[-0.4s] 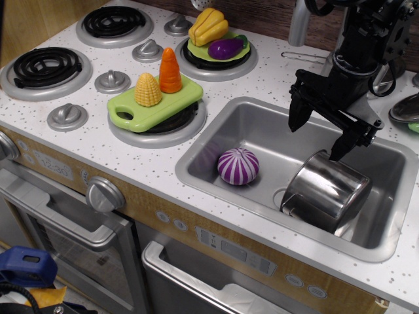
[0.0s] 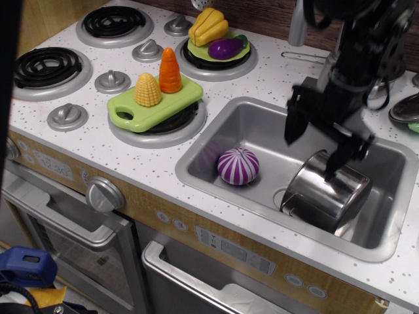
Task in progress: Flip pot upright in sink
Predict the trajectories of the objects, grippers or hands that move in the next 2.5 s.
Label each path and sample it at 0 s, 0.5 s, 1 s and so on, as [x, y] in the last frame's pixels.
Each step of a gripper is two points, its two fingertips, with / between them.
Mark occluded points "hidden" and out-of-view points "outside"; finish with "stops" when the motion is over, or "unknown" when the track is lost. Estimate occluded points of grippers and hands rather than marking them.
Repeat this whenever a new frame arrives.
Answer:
stainless steel pot: [326, 194] [326, 195] [330, 194] [342, 194] [339, 183] [333, 171]
black robot gripper: [289, 144]/[327, 179] [284, 164]/[327, 182] [295, 175]/[342, 182] [321, 179]/[369, 182] [333, 180]/[373, 186] [337, 180]/[371, 190]

